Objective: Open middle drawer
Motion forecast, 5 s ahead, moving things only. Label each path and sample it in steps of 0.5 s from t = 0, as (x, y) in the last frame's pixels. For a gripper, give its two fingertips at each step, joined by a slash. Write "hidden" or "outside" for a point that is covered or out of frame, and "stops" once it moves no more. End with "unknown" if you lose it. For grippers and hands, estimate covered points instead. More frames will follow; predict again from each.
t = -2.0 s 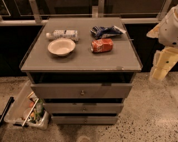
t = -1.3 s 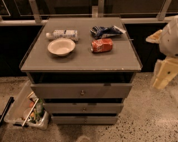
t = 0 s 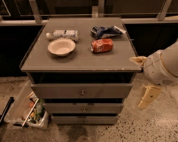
robot gripper: (129, 59)/(139, 109) (121, 71)/(131, 117) (118, 81)/(126, 125) (118, 89)/(125, 128) (117, 91)/(122, 129) (115, 92)/(119, 128) (113, 92)/(115, 126) (113, 93)/(114, 126) (111, 95)/(114, 128) (109, 96)/(113, 129) (106, 98)/(109, 130)

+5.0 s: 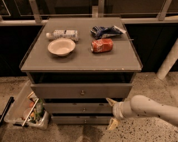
grey drawer with metal knob: (84, 106) (84, 106) (84, 106) (84, 106) (84, 106) (84, 106) (84, 106) (83, 111) (83, 113) stops
robot gripper: (106, 98)/(109, 130) (104, 99)/(106, 129) (104, 100)/(106, 128) (106, 99)/(106, 126) (106, 98)/(105, 125) (105, 99)/(104, 122) (103, 100)/(102, 116) (104, 109)/(104, 117) (104, 113)/(105, 118) stops

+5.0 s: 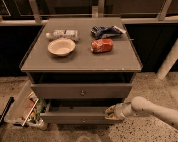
grey drawer with metal knob: (83, 112) (83, 111) (83, 110) (83, 110) (83, 111) (83, 113) (83, 114) (83, 114) (83, 116) (83, 117) (82, 120)
robot gripper: (105, 112)/(105, 117) (106, 109)/(108, 126) (108, 105)/(111, 135) (107, 104)/(108, 131) (106, 107)/(105, 124) (106, 111)/(105, 120) (106, 113)/(105, 122) (106, 114)/(106, 124) (107, 116)/(108, 130) (108, 119)/(110, 135) (110, 125)/(111, 137)

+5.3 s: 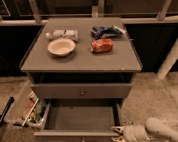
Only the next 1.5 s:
robot gripper: (111, 128)/(112, 138) (111, 128)/(112, 138) (111, 128)/(112, 138) (112, 122)/(115, 141)

